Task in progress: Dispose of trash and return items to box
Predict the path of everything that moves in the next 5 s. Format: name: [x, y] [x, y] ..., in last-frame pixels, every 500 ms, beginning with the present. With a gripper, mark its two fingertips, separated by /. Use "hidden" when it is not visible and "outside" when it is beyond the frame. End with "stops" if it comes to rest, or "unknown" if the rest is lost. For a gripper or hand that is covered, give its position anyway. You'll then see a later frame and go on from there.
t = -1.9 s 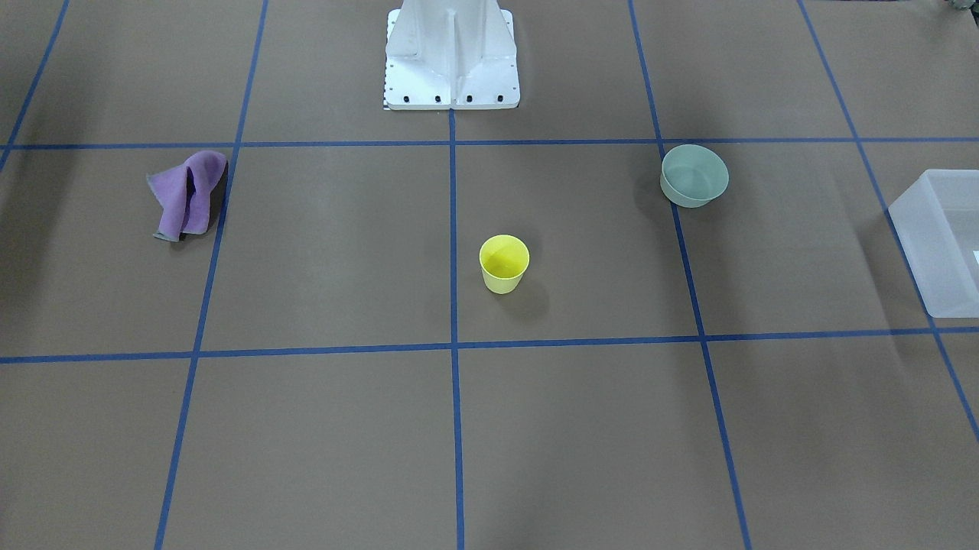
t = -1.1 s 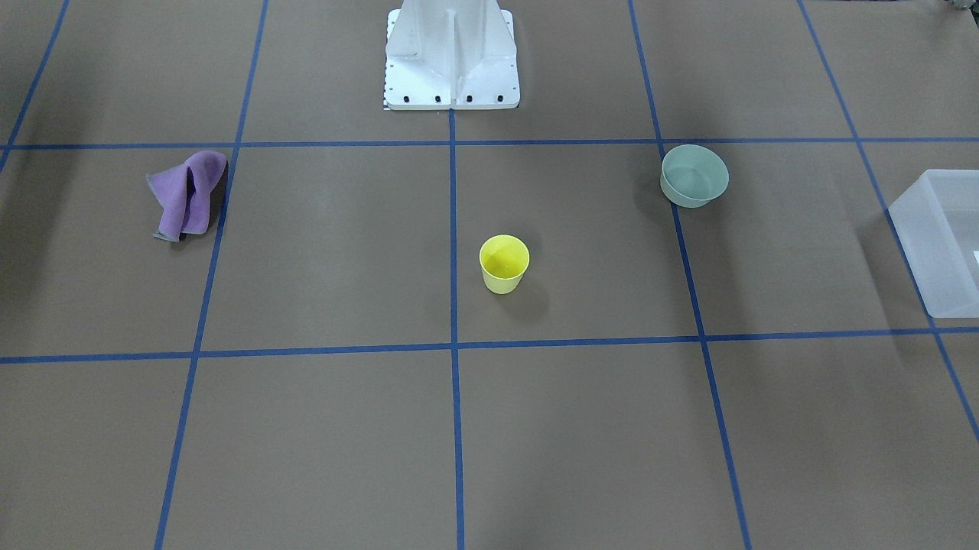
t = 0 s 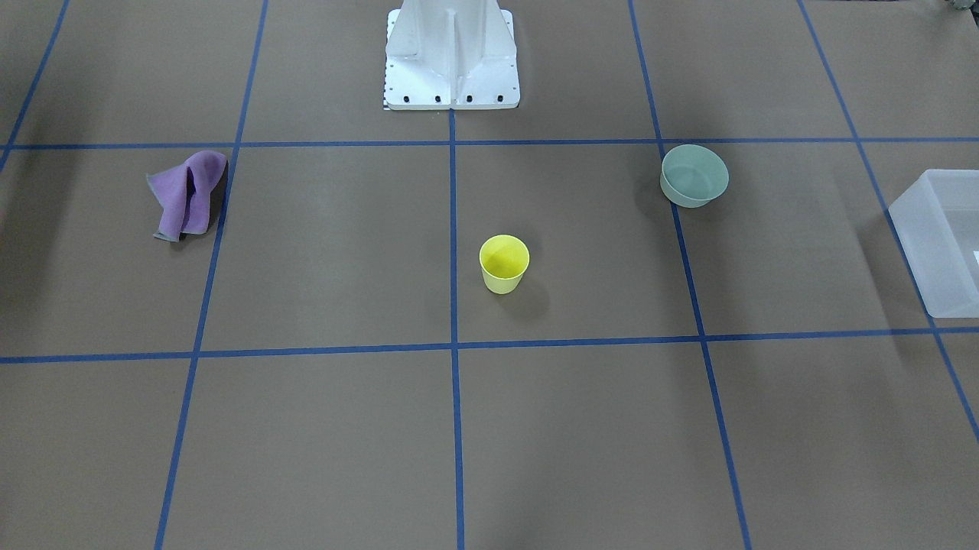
pale green bowl: [695, 176] [695, 176] [695, 176] [695, 176] [693, 177] [687, 184] [746, 169] hidden hidden hidden hidden
robot's left gripper: outside [955, 201]/[898, 200] [815, 164]/[764, 164] [755, 178]/[709, 178] [737, 192]/[705, 192] [713, 180]/[712, 180] [779, 169]/[778, 169] [934, 205]/[933, 205] outside outside outside
robot's right gripper: outside outside outside outside outside outside outside [74, 195]/[13, 198] [151, 165]/[94, 165] [185, 158]/[130, 157] [188, 158]/[132, 157]

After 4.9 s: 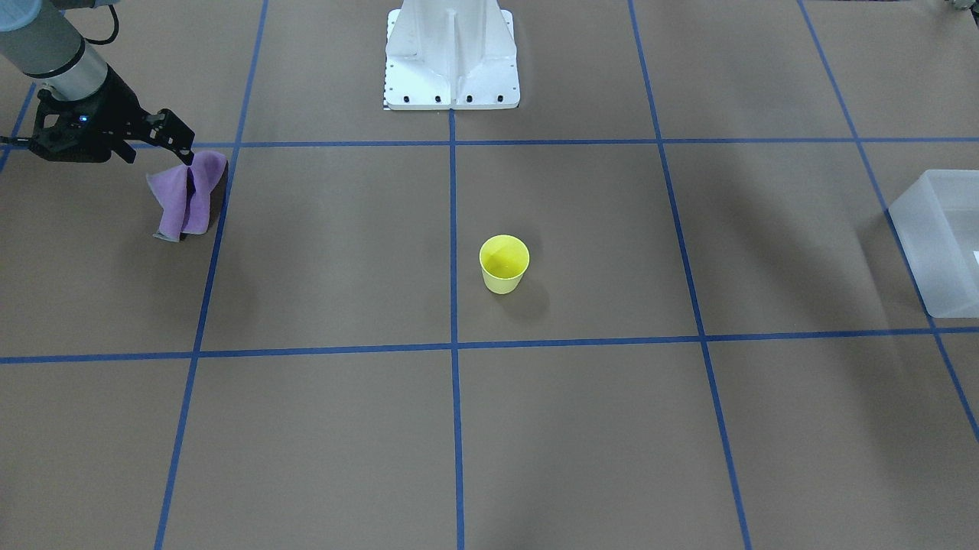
robot's left gripper: outside outside outside outside outside [884, 269]/[837, 268] [759, 269]/[712, 274] [689, 264]/[640, 272] [607, 244]/[556, 251] [565, 240]/[513, 247] [557, 245]/[509, 252]
robot's right gripper: [187, 158]/[132, 156] [202, 162]/[147, 160] [223, 173]/[171, 169] [200, 172]/[182, 171] [88, 141]/[85, 140] outside outside outside outside outside outside

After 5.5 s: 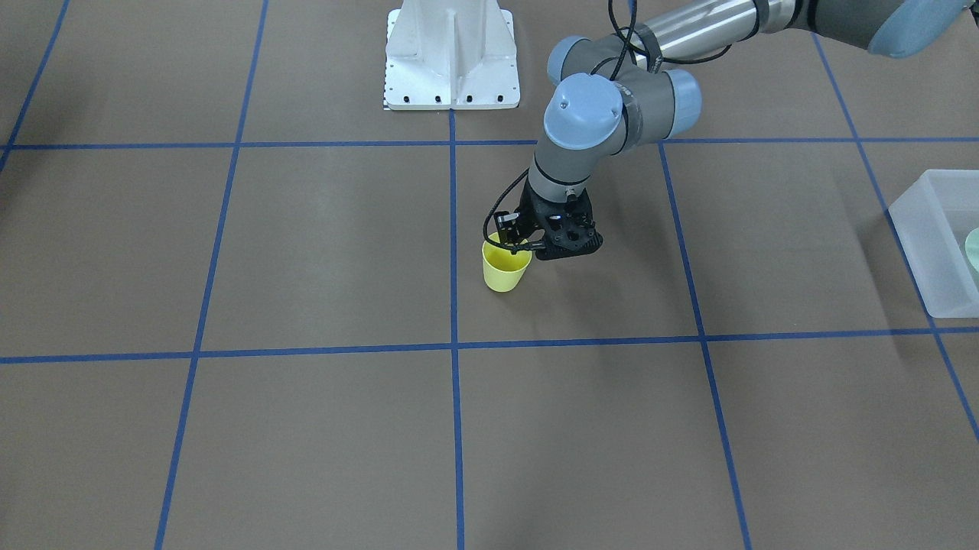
yellow cup: [506, 261] [522, 258] [649, 243] [828, 224] hidden hidden hidden hidden hidden hidden hidden
robot's left gripper: [533, 245]/[515, 247] [542, 250]/[539, 250] [696, 235]/[694, 235] [926, 217]/[924, 216] outside outside outside outside stops

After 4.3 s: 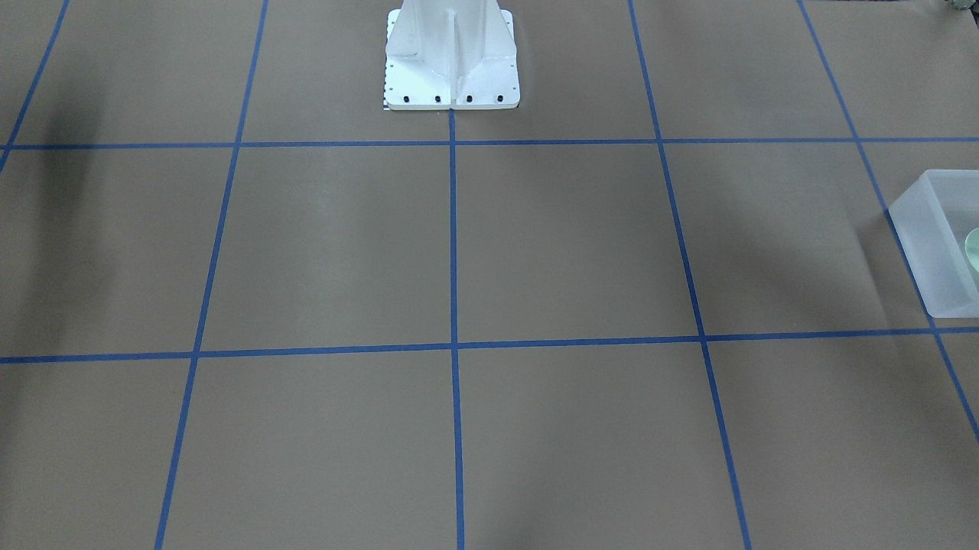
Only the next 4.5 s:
robot's left gripper: outside outside outside outside outside outside outside/[971, 167] outside/[975, 166] outside/[971, 167] outside/[971, 157]

